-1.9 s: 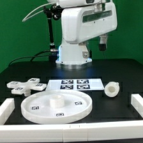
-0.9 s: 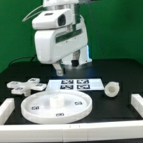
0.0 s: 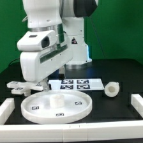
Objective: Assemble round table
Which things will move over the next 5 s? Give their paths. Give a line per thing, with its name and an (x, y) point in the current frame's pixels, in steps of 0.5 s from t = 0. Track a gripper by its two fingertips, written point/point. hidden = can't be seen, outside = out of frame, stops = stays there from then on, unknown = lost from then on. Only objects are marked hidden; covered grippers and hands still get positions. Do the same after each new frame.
white round tabletop: (57, 107) (57, 107) (56, 107) (56, 107) (59, 108) (73, 110) (85, 111) (95, 112) (99, 111) stops
gripper: (48, 90)/(60, 81) (48, 98)/(59, 88) (48, 106)/(59, 95) (50, 104)/(58, 97) (50, 104)/(58, 97) (67, 108)/(74, 101) (80, 109)/(86, 102) (90, 110)/(95, 102) (94, 109)/(100, 102) (88, 109)/(98, 97) (81, 91)/(95, 82)

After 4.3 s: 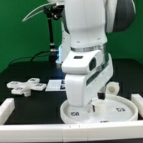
gripper: (92, 111)/(100, 101) (83, 97)/(95, 88) (82, 89)/(96, 81) (80, 88)/(100, 82) (83, 87)/(106, 84) (91, 86)/(113, 86) (95, 86)/(117, 86) (100, 85)/(121, 85) (99, 82)/(120, 83) (99, 88)/(120, 89) (100, 90)/(121, 91)

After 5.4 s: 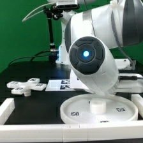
white cylindrical table leg: (112, 89) (109, 85) (109, 77) (107, 78) (111, 75) (106, 73) (103, 76) (96, 77) (98, 81) (99, 85) (98, 87)
gripper: (103, 91)/(119, 91) (102, 87)/(115, 87) (101, 78)/(115, 77) (100, 79)/(114, 76) (102, 72)/(118, 69) (97, 64)/(113, 61) (92, 67)/(109, 65) (86, 68)/(103, 66) (94, 71)/(109, 70) (91, 75)/(106, 73) (90, 77)/(105, 75)

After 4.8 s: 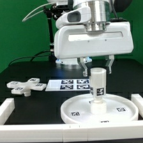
white cylindrical table leg: (98, 85) (99, 89) (99, 89) (101, 88) stops
gripper: (90, 76)/(105, 74) (91, 79)/(105, 77) (91, 79)/(105, 78) (85, 76)/(109, 73) (83, 72)/(107, 69) (88, 72)/(111, 68) (90, 76)/(113, 71) (90, 80)/(112, 76) (92, 80)/(110, 76) (94, 80)/(108, 77) (94, 80)/(109, 77)

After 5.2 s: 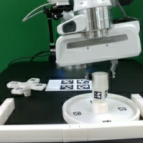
gripper: (93, 80)/(109, 77) (92, 79)/(107, 79) (92, 79)/(103, 80) (95, 78)/(103, 81) (90, 78)/(110, 80) (88, 80)/(113, 78) (90, 81)/(116, 77) (92, 82)/(113, 77) (96, 83)/(110, 78) (100, 84)/(105, 79) (108, 85)/(101, 80)

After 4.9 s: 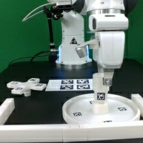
white cylindrical table leg: (101, 89) (103, 89) (103, 89) (101, 89) (100, 89) (100, 89) (99, 89) (98, 89) (99, 89) (99, 90) (100, 90)
gripper: (108, 85)/(102, 80) (110, 87)/(97, 82) (111, 88)/(98, 83) (106, 89)/(98, 85) (103, 89)/(98, 85) (98, 90)/(101, 86) (94, 90)/(102, 86) (91, 90)/(104, 87) (91, 89)/(107, 87) (92, 89)/(107, 89) (94, 88)/(107, 90)

